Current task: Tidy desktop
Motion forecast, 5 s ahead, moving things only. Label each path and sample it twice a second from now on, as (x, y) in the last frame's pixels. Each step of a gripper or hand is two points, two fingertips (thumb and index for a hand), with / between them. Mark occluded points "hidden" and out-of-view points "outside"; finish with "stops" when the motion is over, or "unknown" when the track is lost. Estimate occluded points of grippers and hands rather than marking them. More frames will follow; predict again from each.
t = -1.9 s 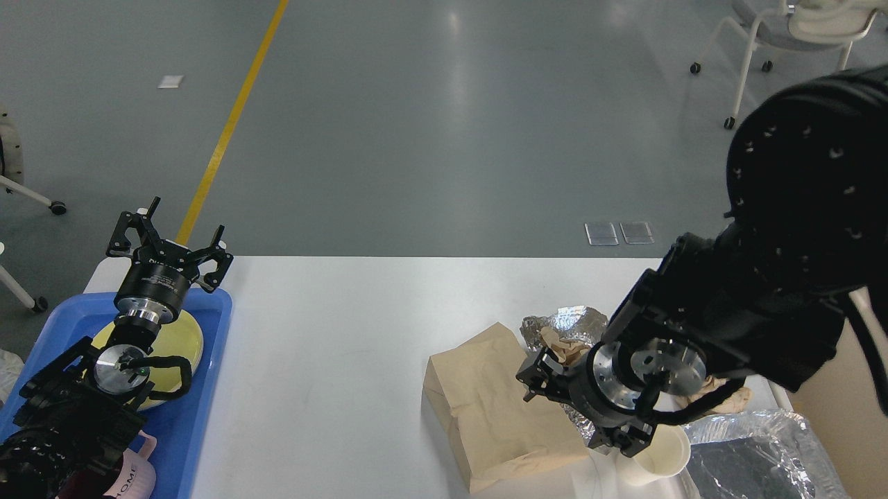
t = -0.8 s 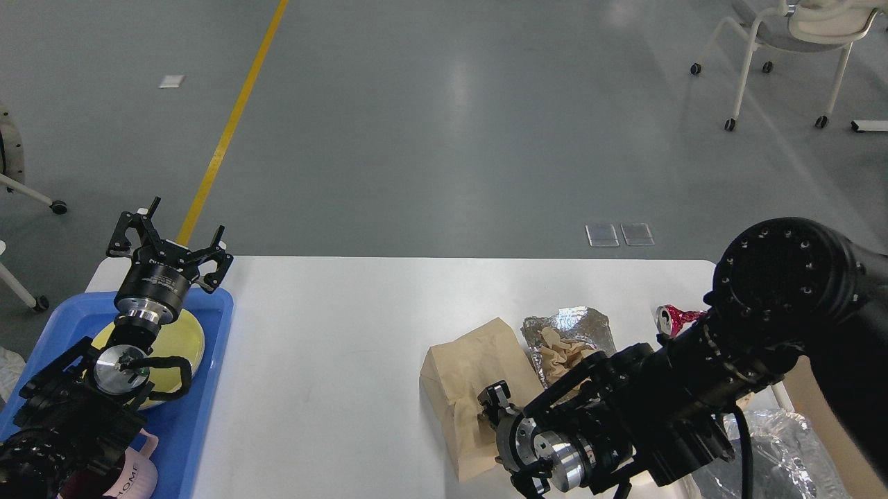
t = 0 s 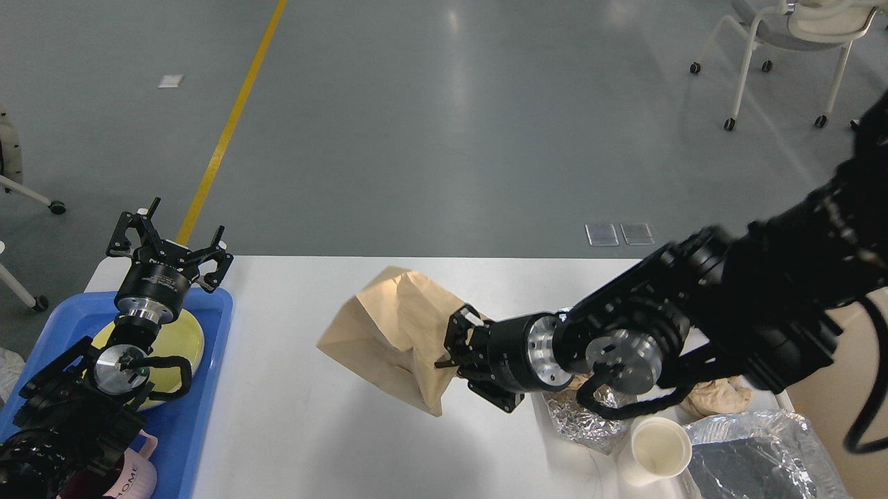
brown paper bag: (397, 338) (550, 235) (674, 195) (840, 281) (846, 409) (841, 447) stops
white paper cup: (653, 450) (653, 450) (653, 450) (653, 450) (653, 450) (653, 450) (653, 450) (653, 450) (653, 450) (653, 450) (656, 482)
robot's right gripper: (441, 376)/(441, 376) (597, 244)/(597, 244) (716, 207)/(716, 207) outside outside (886, 333)/outside (716, 228)/(764, 253) (533, 190)/(586, 204) (520, 357)/(585, 363) (605, 377)/(668, 393) (577, 419)/(636, 445)

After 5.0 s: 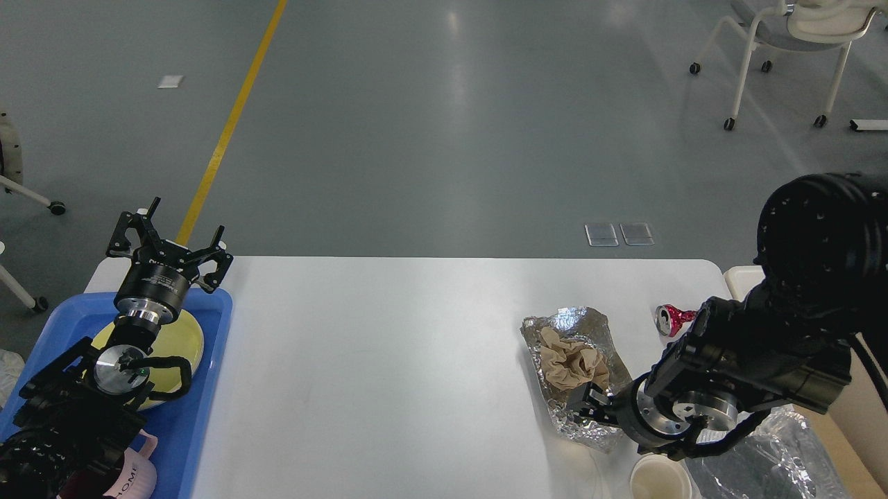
crinkled foil sheet: (579, 377) (579, 377) (579, 377) (571, 368) (542, 319) (509, 278) (652, 250) (826, 298) (841, 425) (842, 450) (842, 452)
crumpled brown napkin: (573, 362) (573, 362) (573, 362) (563, 354) (521, 317) (482, 281) (617, 249) (807, 290) hidden (832, 452) (832, 452)
white paper cup: (656, 482) (640, 496) stops
robot's right gripper: (576, 419)/(634, 446) (571, 414)/(625, 445) (590, 428)/(602, 437) (603, 423)/(603, 423) (603, 358)/(603, 358) (568, 288)/(568, 288) (732, 281)/(732, 281) outside outside (831, 254)/(874, 297) (624, 216)/(683, 234)

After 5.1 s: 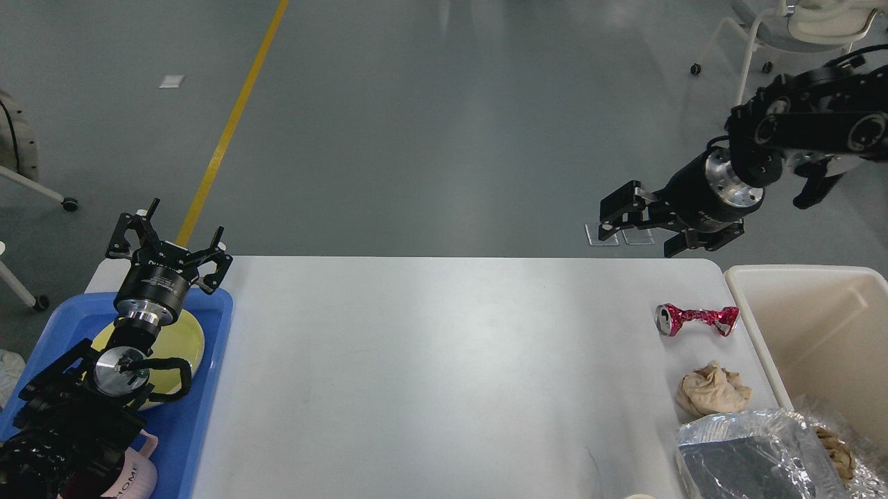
white paper cup: (638, 498) (638, 498) (638, 498) (638, 498) (638, 498) (639, 497) (643, 495) (653, 476) (664, 340) (676, 256) (830, 256)
robot's right gripper: (606, 235)/(667, 249) (599, 319)/(666, 322) (715, 434)/(782, 481) (687, 480)/outside outside outside outside outside (680, 333)/(680, 333) (688, 208)/(688, 208) (859, 269)/(859, 269)

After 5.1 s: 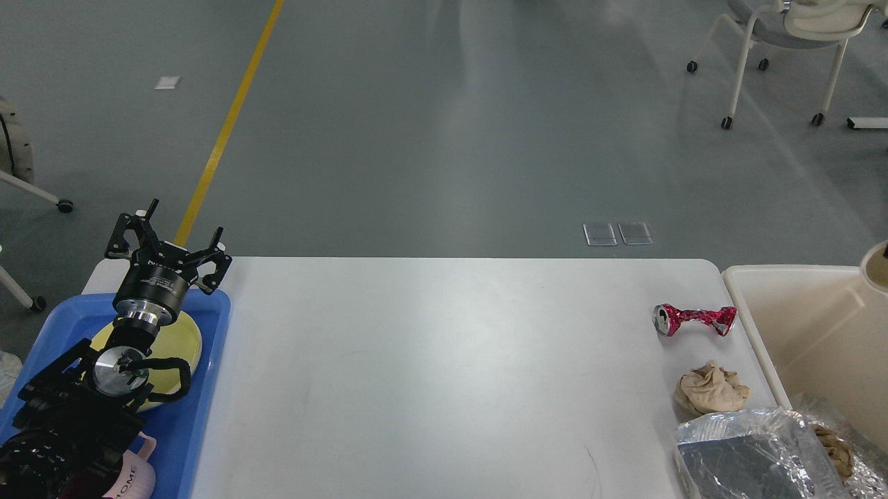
white paper cup: (880, 268) (871, 367) (811, 393) (793, 373) (803, 384) (801, 383) hidden hidden hidden hidden (801, 383)
crushed red can: (697, 320) (697, 320) (697, 320) (697, 320) (697, 320) (697, 320) (697, 320) (697, 320) (697, 320) (693, 313) (682, 294)
robot's right gripper: outside outside (859, 324)/outside (687, 126)/(737, 158) (579, 259)/(646, 265) (672, 271)/(724, 299) (679, 305)/(696, 355) (681, 303)/(687, 348) (672, 304)/(675, 333) (672, 322)/(672, 322) (655, 267)/(655, 267)

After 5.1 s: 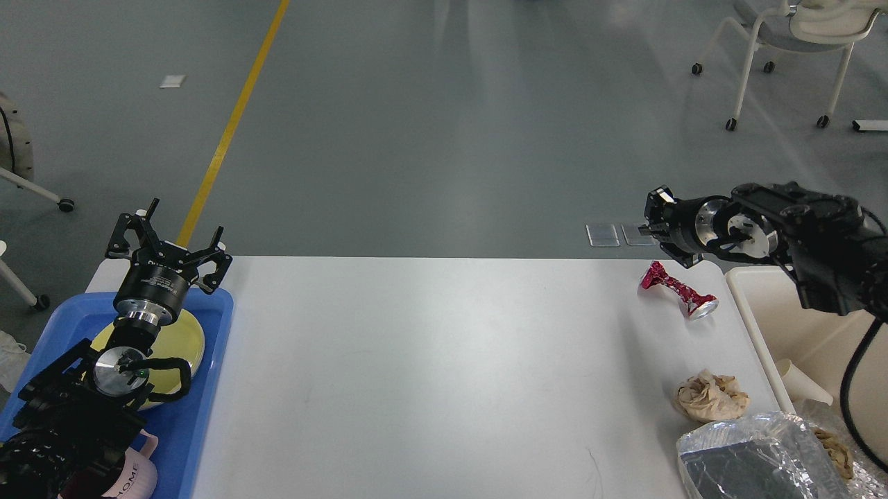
crushed red can: (680, 290) (688, 276) stops
crumpled brown paper ball: (712, 396) (712, 396) (712, 396) (712, 396) (712, 396) (712, 398) (709, 398) (702, 395) (724, 370) (712, 282) hidden
silver foil tray: (756, 463) (756, 463) (756, 463) (756, 463) (756, 463) (757, 464) (753, 465) (739, 459) (768, 442) (791, 312) hidden
robot's right gripper: (645, 230)/(645, 230) (637, 233)/(637, 233) (612, 251)/(662, 279) (572, 307)/(647, 308) (700, 300)/(768, 326) (710, 365)/(757, 412) (704, 391)/(729, 438) (703, 410)/(703, 410) (725, 390)/(725, 390) (731, 276)/(731, 276) (777, 247)/(777, 247)

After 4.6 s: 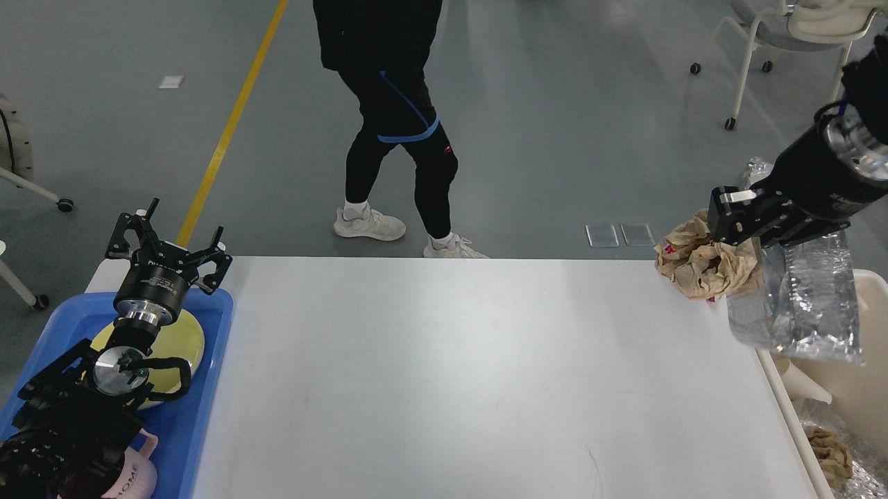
crushed red can: (691, 270) (691, 270) (691, 270) (691, 270) (691, 271) (676, 340) (615, 405) (576, 411) (539, 417) stops
crumpled brown paper ball: (706, 258) hidden hidden (845, 371) hidden hidden hidden hidden hidden hidden hidden
silver foil tray: (795, 274) hidden hidden (855, 447) (852, 463) stops
hand on the left: outside outside outside (597, 71)/(600, 79) (573, 76)/(574, 86) (623, 58)/(624, 67) (611, 74)/(612, 80) (631, 86)/(631, 93) (649, 96)/(647, 103) (650, 96)/(648, 103) (657, 98)/(654, 103)
hand on the right: outside outside outside (689, 63)/(682, 74) (682, 187)/(696, 214) (656, 287)/(679, 322) (722, 193)/(727, 202) (767, 188)/(775, 194) (810, 182)/(821, 184) (807, 175)/(817, 179) (799, 176)/(809, 181)
robot's right gripper: (724, 258)/(724, 258) (844, 254)/(844, 254) outside (854, 353)/outside (842, 302)/outside (750, 184)/(804, 220) (664, 272)/(734, 287) (665, 331)/(722, 357) (557, 400)/(611, 419) (517, 413)/(569, 430) (526, 420)/(526, 420)

